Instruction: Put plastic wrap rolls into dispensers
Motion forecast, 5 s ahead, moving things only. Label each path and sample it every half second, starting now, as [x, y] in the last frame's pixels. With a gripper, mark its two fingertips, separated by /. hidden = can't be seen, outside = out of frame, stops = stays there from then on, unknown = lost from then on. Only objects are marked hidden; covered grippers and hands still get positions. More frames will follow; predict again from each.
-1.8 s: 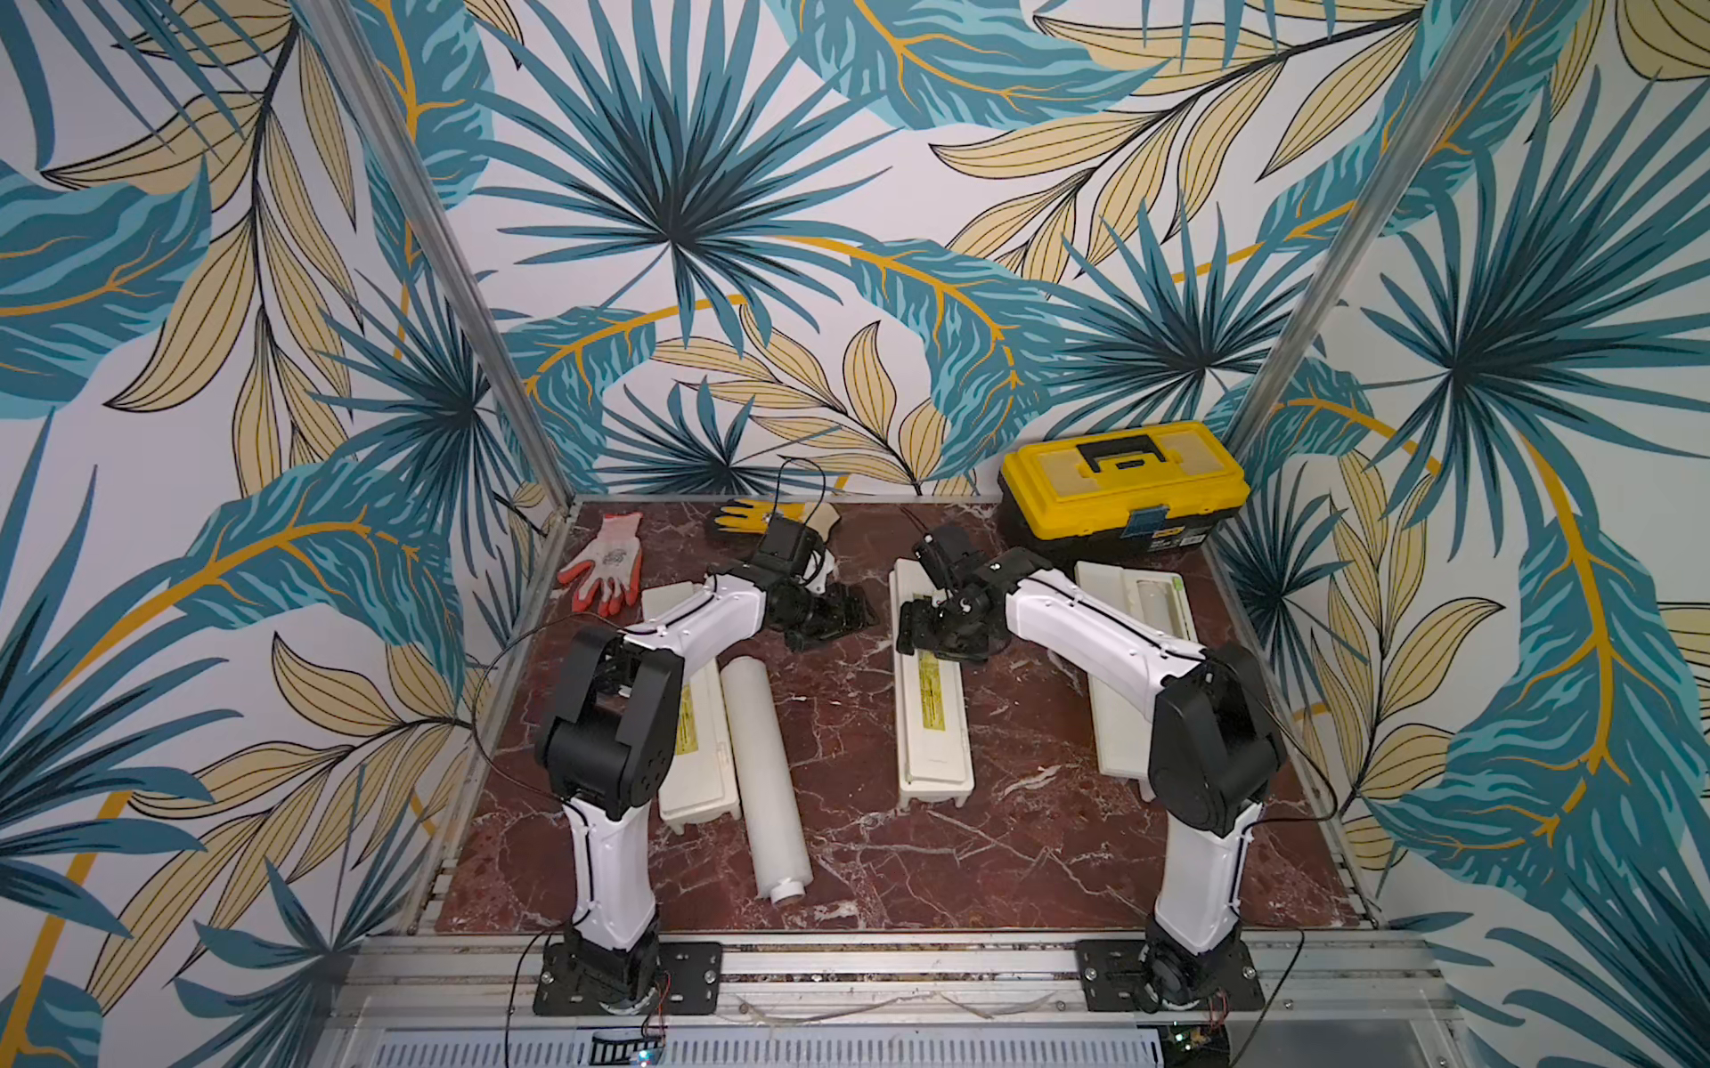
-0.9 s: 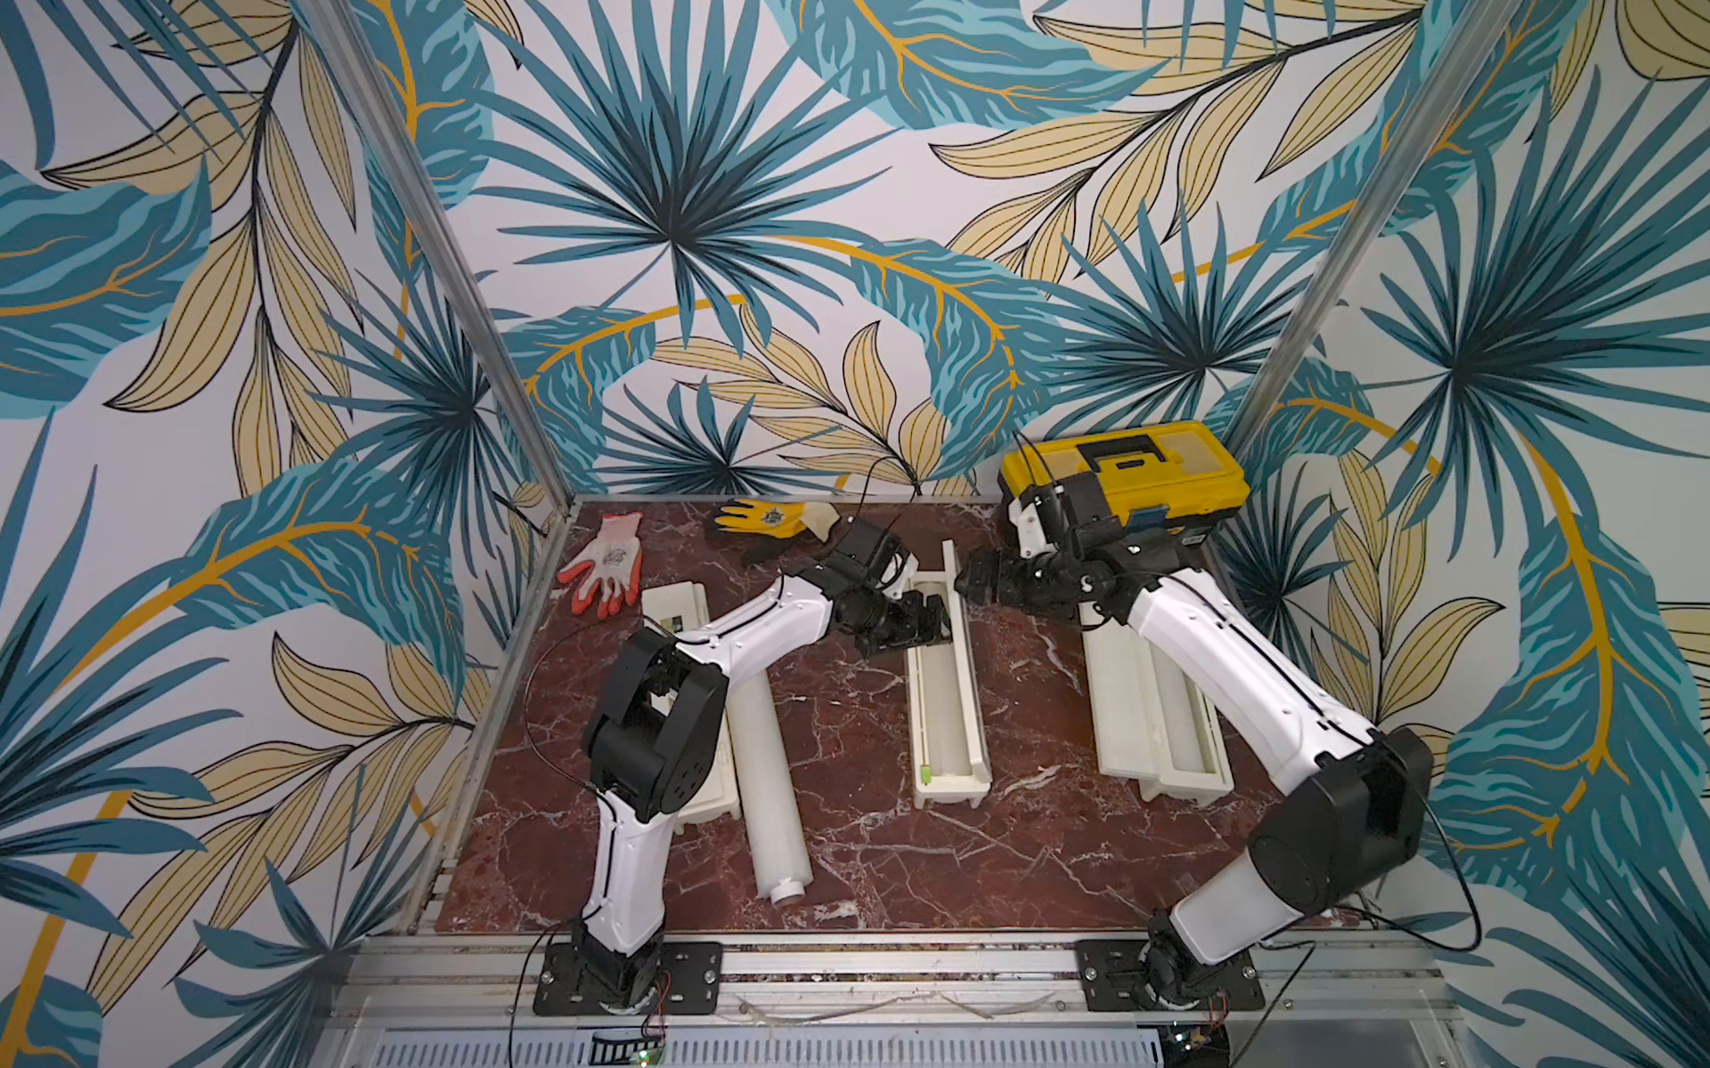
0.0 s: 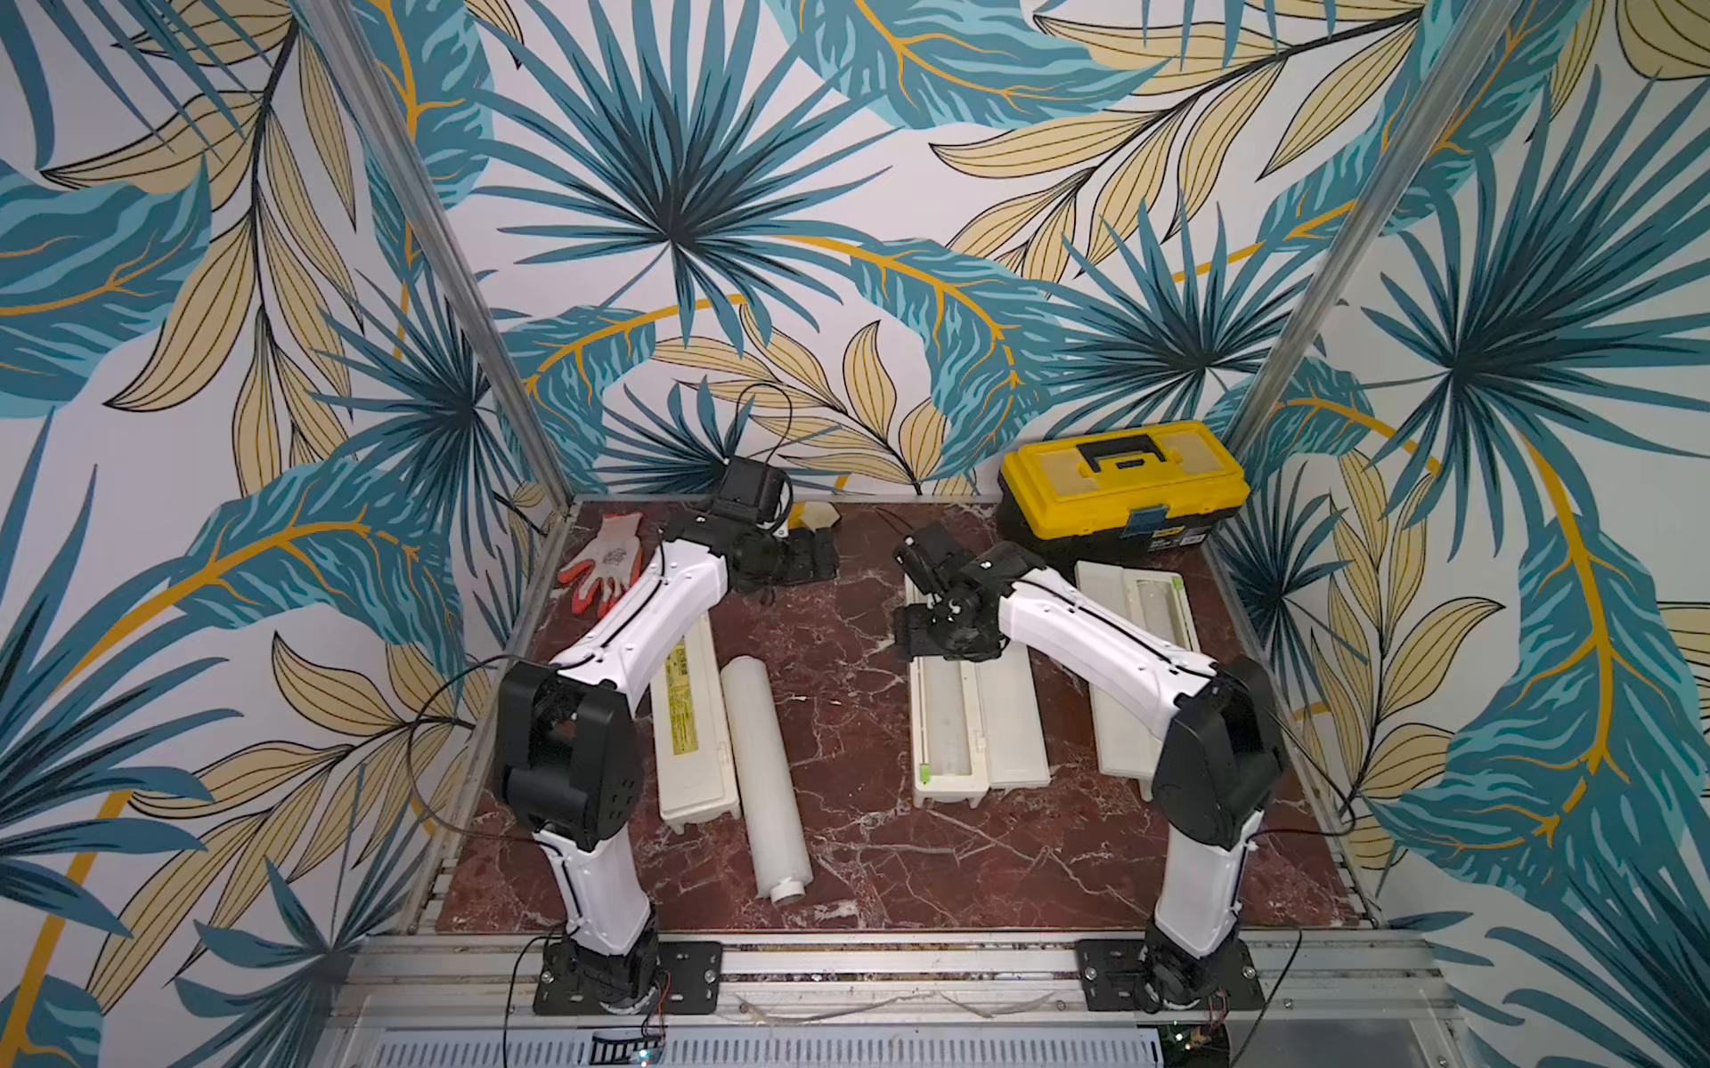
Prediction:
white dispenser with hinged lid: [972, 681] [972, 681] [972, 681] [972, 681] [986, 681] [1039, 673] stops
white dispenser base: [689, 708] [689, 708] [689, 708] [689, 708] [705, 702] [755, 710] [829, 715] [848, 718] stops
white dispenser lid with yellow label: [687, 700] [687, 700] [687, 700] [687, 700] [705, 694] [755, 702] [829, 707] [848, 710] stops
white plastic wrap roll: [764, 774] [764, 774] [764, 774] [764, 774] [783, 769] [821, 759] [898, 743] [948, 732] stops
robot's left gripper: [779, 576]/[841, 564] [660, 640]/[727, 626] [655, 644]/[722, 635] [637, 665]/[704, 652] [670, 674]/[726, 656] [717, 686]/[770, 664] [794, 690]/[845, 669] [806, 691]/[865, 667] [741, 650]/[797, 623] [693, 655]/[748, 625] [696, 656]/[751, 627]
robot's right gripper: [908, 646]/[968, 645] [906, 657]/[961, 651] [910, 656]/[961, 645] [893, 659]/[947, 643] [921, 663]/[969, 650] [974, 656]/[1024, 638] [949, 635]/[1012, 619] [922, 633]/[987, 623] [850, 649]/[915, 637] [811, 652]/[871, 638] [803, 668]/[864, 650]

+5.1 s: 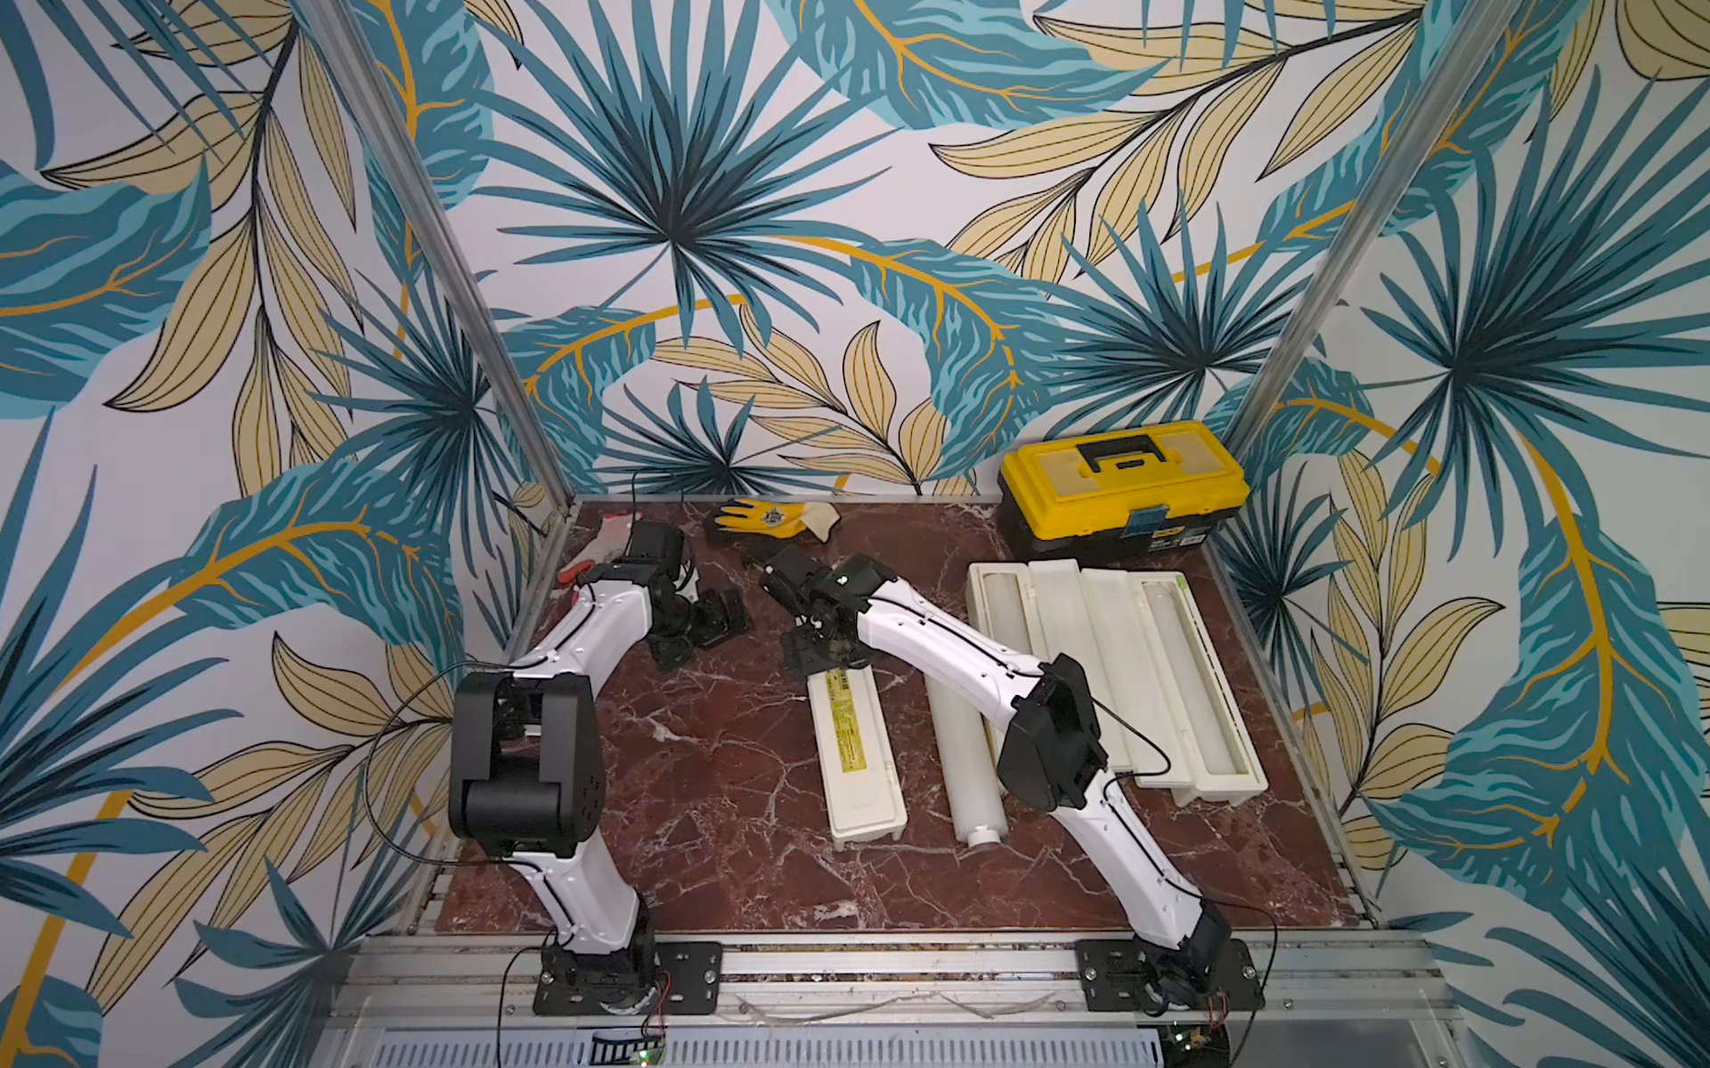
white dispenser base: [850, 718] [850, 718] [852, 718] [860, 707] [863, 689] [855, 659] [845, 636] [836, 634] [836, 649] [846, 661] [854, 674]
white dispenser lid with yellow label: [850, 710] [850, 710] [852, 710] [865, 697] [875, 678] [877, 649] [870, 629] [862, 628] [861, 644] [872, 653] [878, 666]
robot's left gripper: [697, 656]/[751, 627] [703, 661]/[756, 631] [713, 663]/[766, 634] [758, 666]/[805, 636] [774, 649]/[806, 615] [797, 600]/[817, 574] [817, 588]/[831, 565] [823, 577]/[834, 558] [831, 598]/[844, 575] [837, 606]/[845, 587] [846, 620]/[864, 596]
robot's right gripper: [805, 667]/[864, 650] [808, 668]/[872, 652] [811, 675]/[867, 663] [829, 653]/[885, 649] [847, 632]/[897, 638] [835, 604]/[874, 611] [837, 581]/[868, 594] [839, 577]/[867, 595] [842, 598]/[869, 616] [846, 608]/[870, 624] [849, 617]/[876, 635]

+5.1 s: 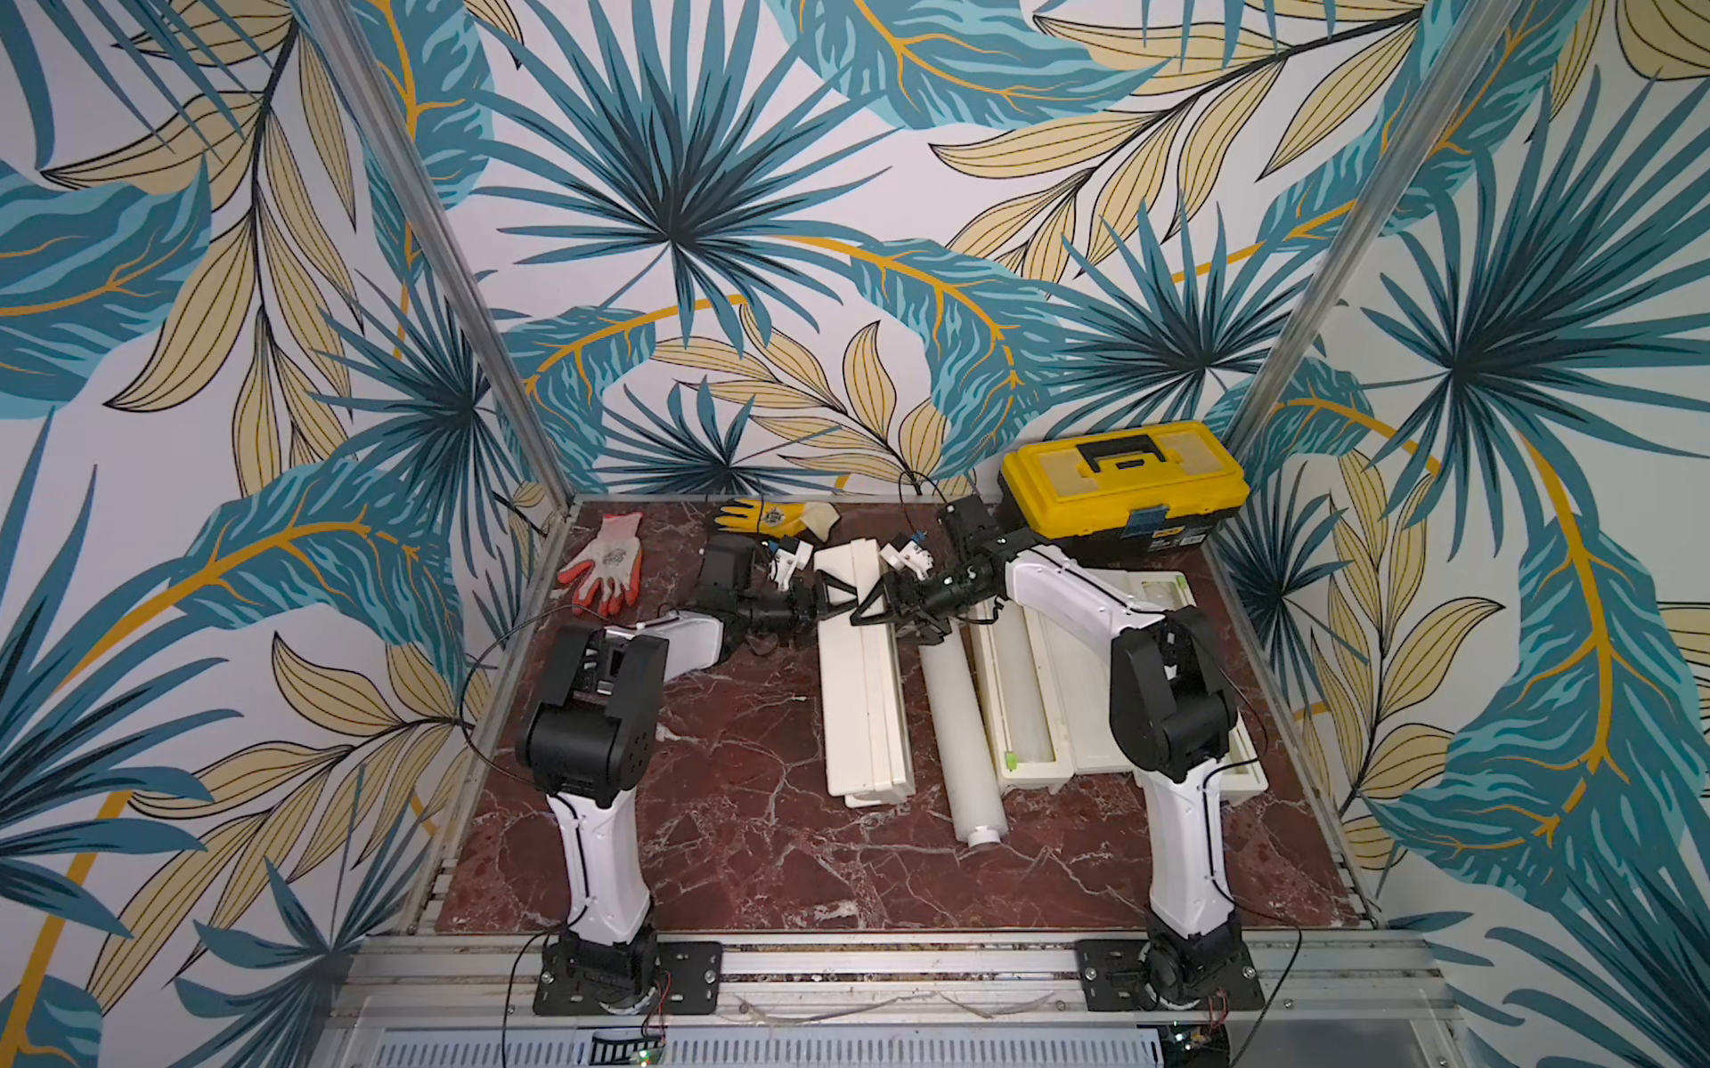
white dispenser base: [855, 676] [858, 698] [850, 702] [839, 704] [832, 710] [827, 716] stops
white dispenser lid with yellow label: [879, 667] [887, 693] [885, 694] [876, 696] [869, 705] [864, 720] [859, 722] [851, 712] stops
robot's left gripper: [846, 625]/[868, 600] [837, 661]/[875, 635] [830, 652]/[865, 637] [824, 652]/[858, 640] [820, 655]/[851, 642] [827, 661]/[858, 649] [826, 661]/[856, 650] [814, 656]/[844, 643] stops
robot's right gripper: [850, 621]/[878, 639] [853, 651]/[887, 668] [848, 652]/[883, 667] [843, 654]/[877, 670] [842, 657]/[875, 674] [860, 648]/[910, 658] [850, 653]/[906, 669] [835, 646]/[889, 668] [810, 664]/[864, 676] [820, 680]/[863, 687] [822, 675]/[859, 686]

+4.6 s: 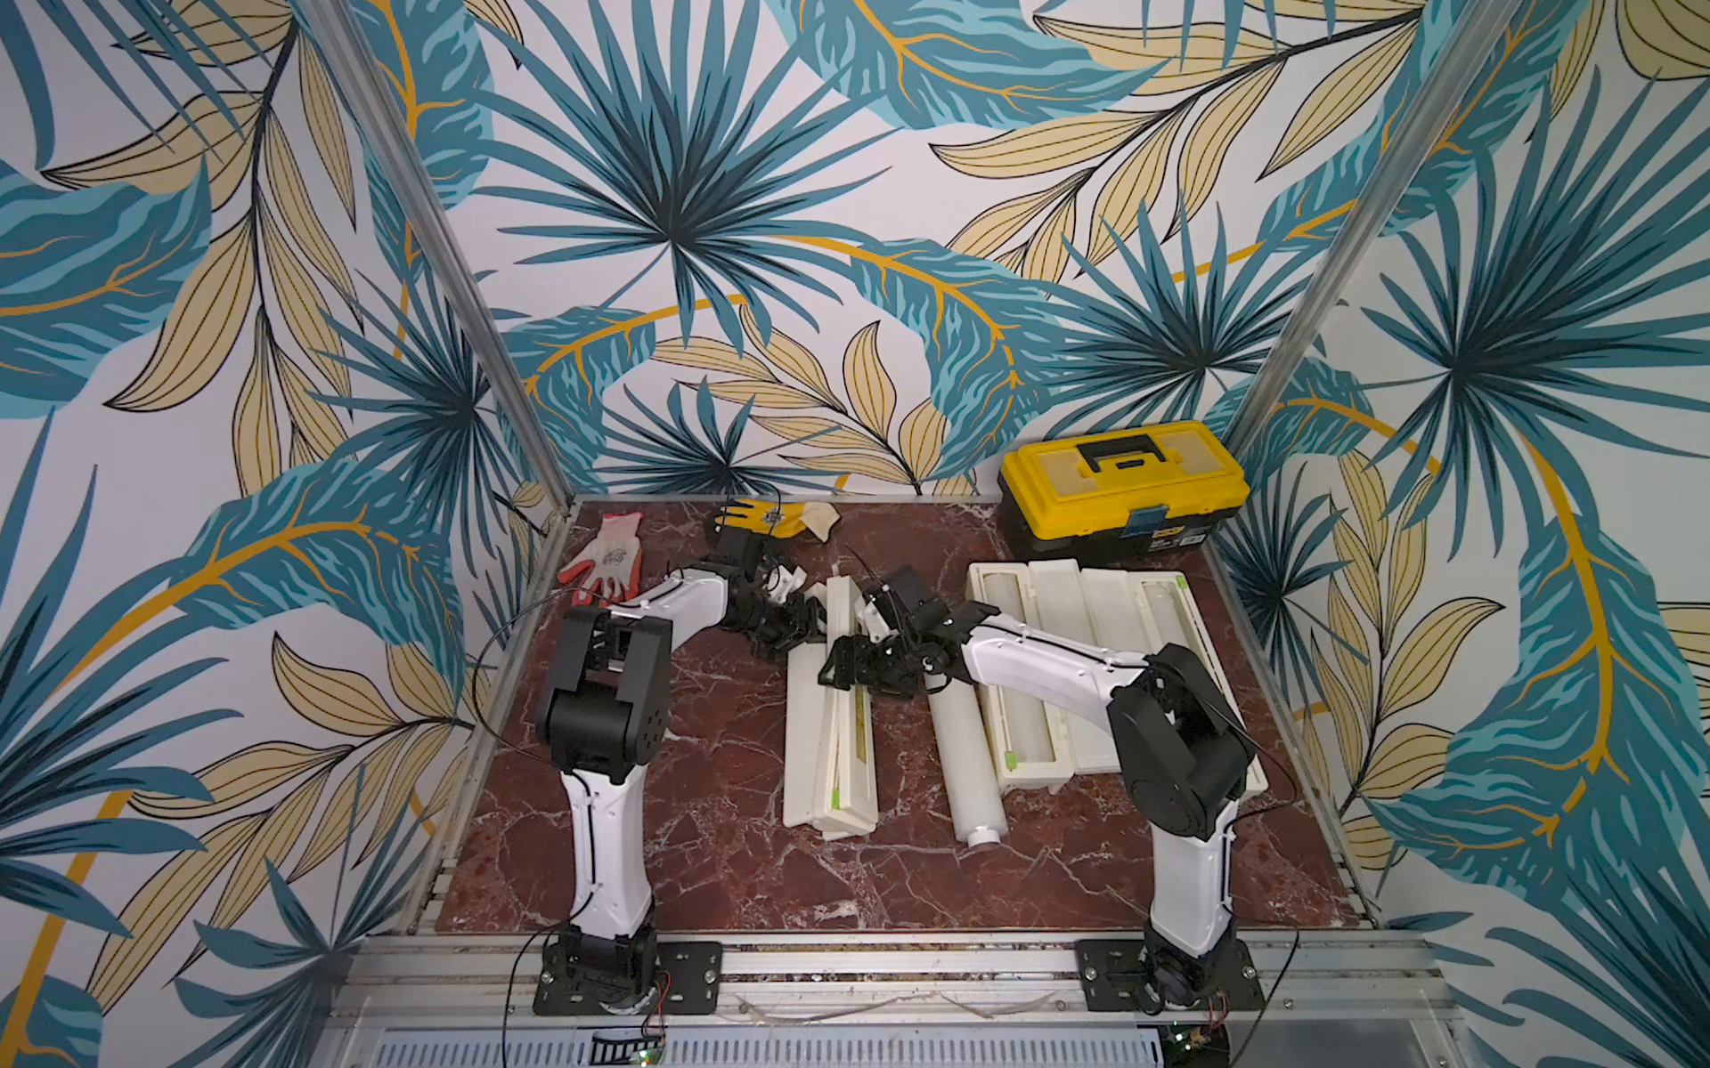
white dispenser base: [815, 705] [816, 710] [817, 716] [818, 716] [826, 708] [842, 704] [855, 697] [863, 694] [862, 696] [864, 696] [876, 692]
white dispenser lid with yellow label: [847, 702] [849, 707] [851, 711] [854, 712] [862, 707] [874, 697] [887, 686] [895, 684] stops
robot's right gripper: [820, 679]/[861, 687] [823, 677]/[860, 688] [826, 688]/[865, 696] [834, 682]/[871, 692] [837, 663]/[892, 676] [843, 656]/[912, 655] [843, 700]/[906, 683] [866, 688]/[911, 672] [860, 686]/[925, 665] [860, 671]/[928, 670] [869, 670]/[929, 670]

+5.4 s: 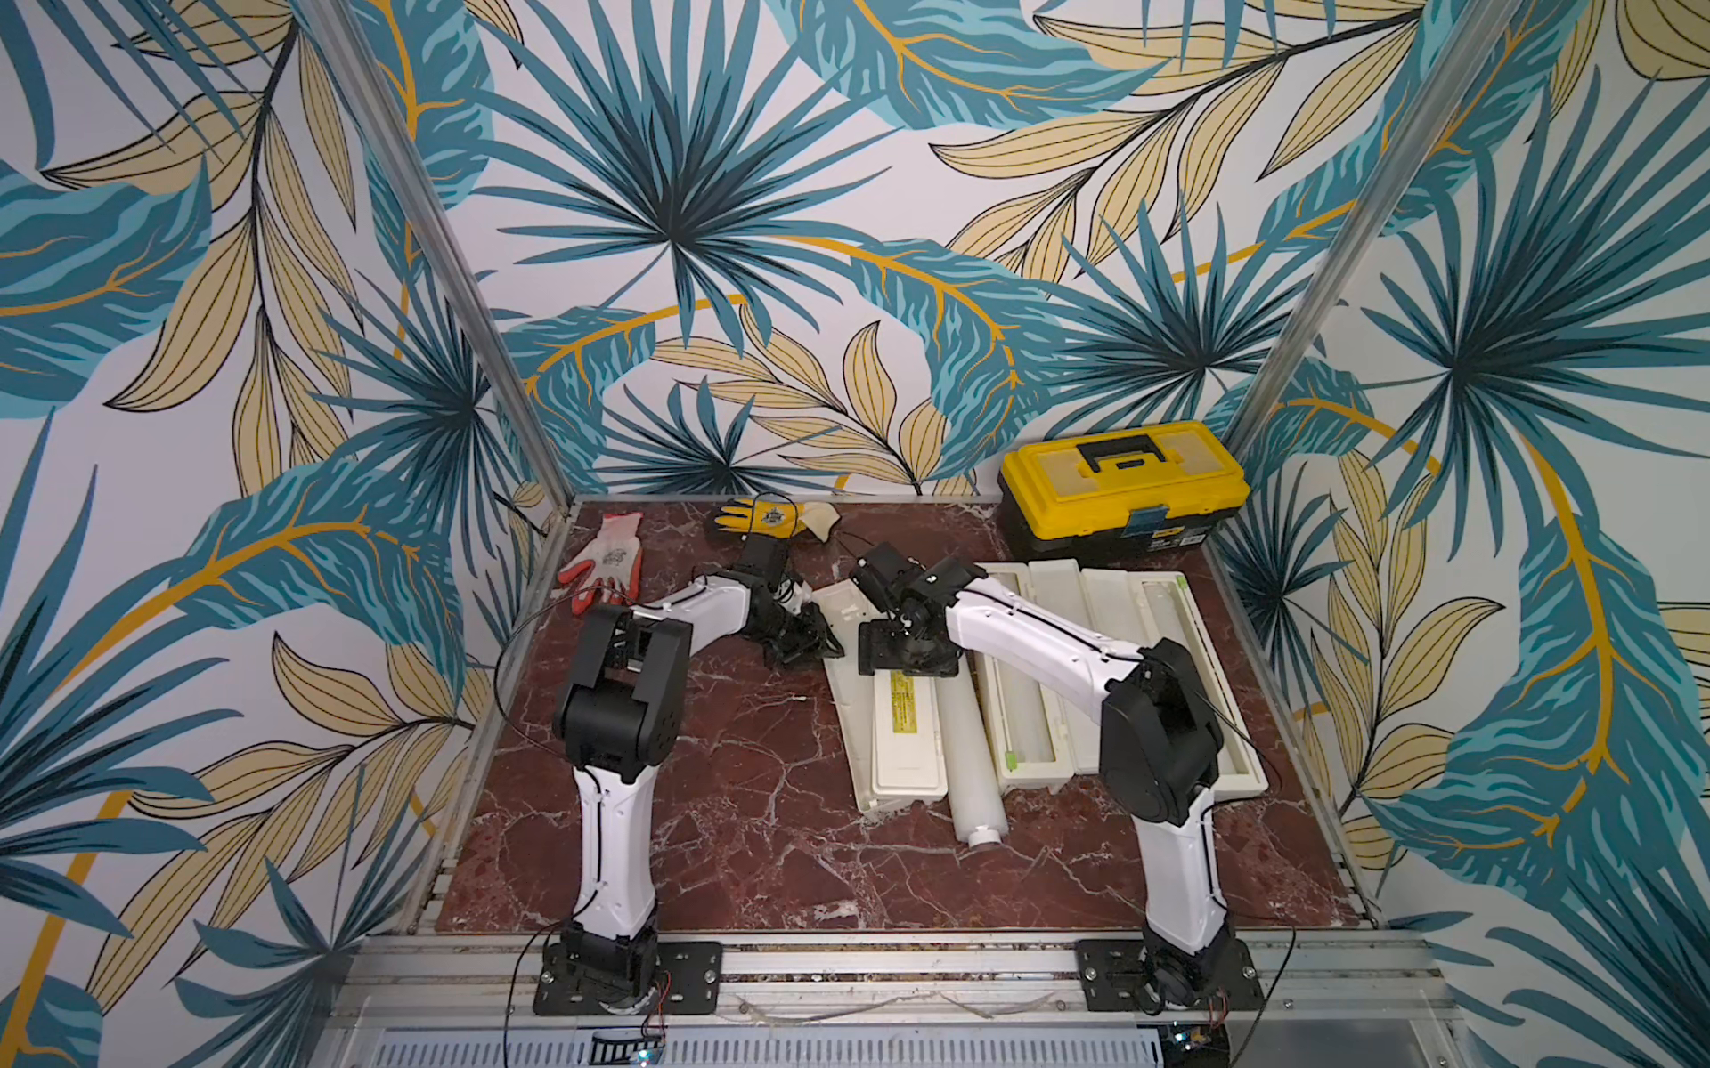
white dispenser base: [866, 694] [839, 710] [828, 715] [820, 717] [821, 718] [821, 718] [817, 719] [826, 725] stops
white plastic wrap roll: [959, 729] [959, 729] [959, 729] [959, 729] [959, 729] [958, 729] [952, 723] [953, 692] [941, 684] [871, 692] [831, 710]
robot's left gripper: [825, 662]/[842, 652] [802, 673]/[820, 665] [778, 677]/[798, 669] [780, 670]/[799, 662] [792, 659]/[810, 651] [794, 667]/[812, 658] [795, 676]/[811, 665] [800, 676]/[819, 661] [793, 670]/[819, 651] [740, 696]/[773, 676] [781, 748]/[804, 733]
robot's right gripper: [872, 663]/[929, 665] [886, 637]/[942, 633] [859, 669]/[913, 664] [856, 683]/[919, 682] [909, 653]/[971, 647] [922, 701]/[981, 692] [929, 706]/[972, 702] [923, 660]/[970, 658] [914, 647]/[961, 646] [842, 651]/[888, 655] [801, 669]/[846, 675]

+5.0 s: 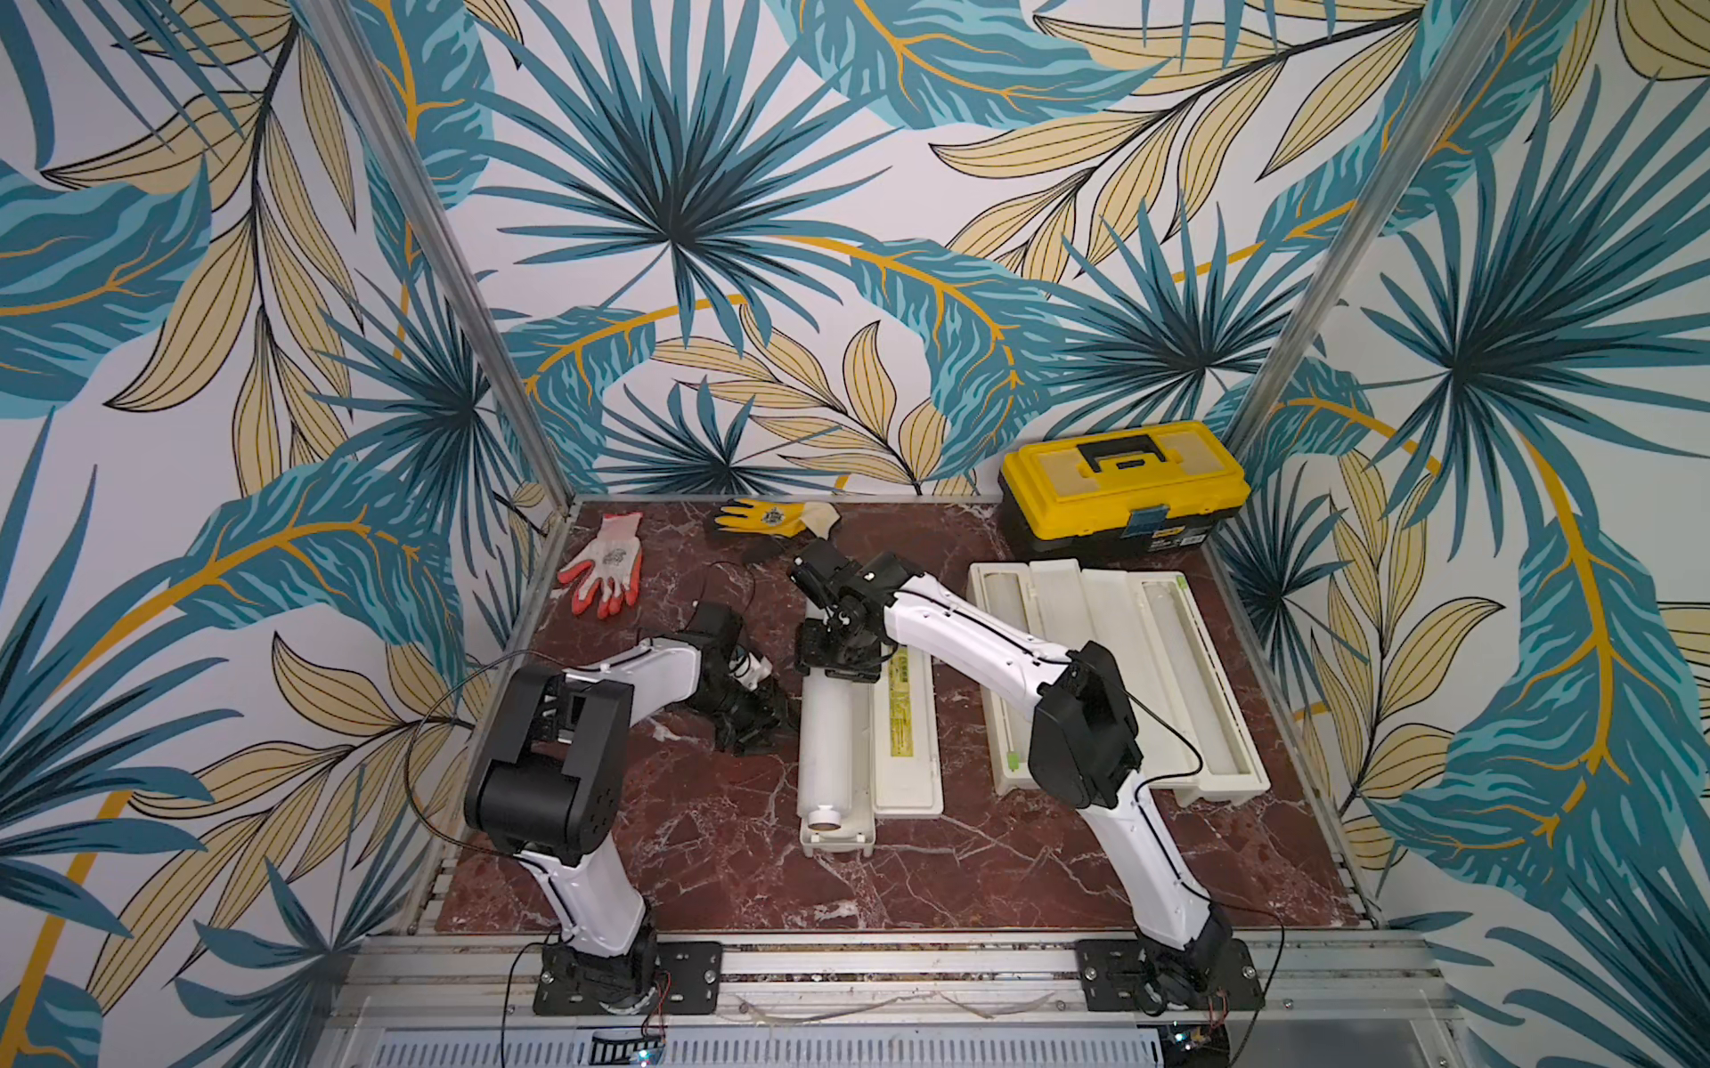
white dispenser base: [836, 729] [844, 732] [846, 732] [848, 732] [850, 732] [850, 732] [864, 731] stops
white dispenser lid with yellow label: [906, 702] [908, 702] [912, 702] [916, 702] [919, 702] [919, 702] [931, 702] [944, 692] [951, 678] [906, 700] [890, 710]
white plastic wrap roll: [831, 710] [844, 718] [846, 722] [848, 726] [850, 729] [850, 729] [864, 728] [876, 726] [876, 726] [876, 726] hidden
robot's left gripper: [781, 748]/[804, 733] [770, 737]/[794, 719] [760, 702]/[784, 683] [756, 696]/[783, 675] [757, 708]/[785, 687] [791, 730]/[817, 711] [807, 748]/[834, 729] [811, 751]/[838, 732] [774, 682]/[807, 661] stops
robot's right gripper: [801, 669]/[846, 675] [821, 676]/[866, 679] [826, 688]/[870, 691] [820, 694]/[878, 696] [819, 660]/[886, 658] [898, 651]/[963, 651] [899, 659]/[960, 659] [902, 661]/[955, 658] [913, 634]/[969, 631] [868, 650]/[926, 646] [851, 661]/[908, 660]

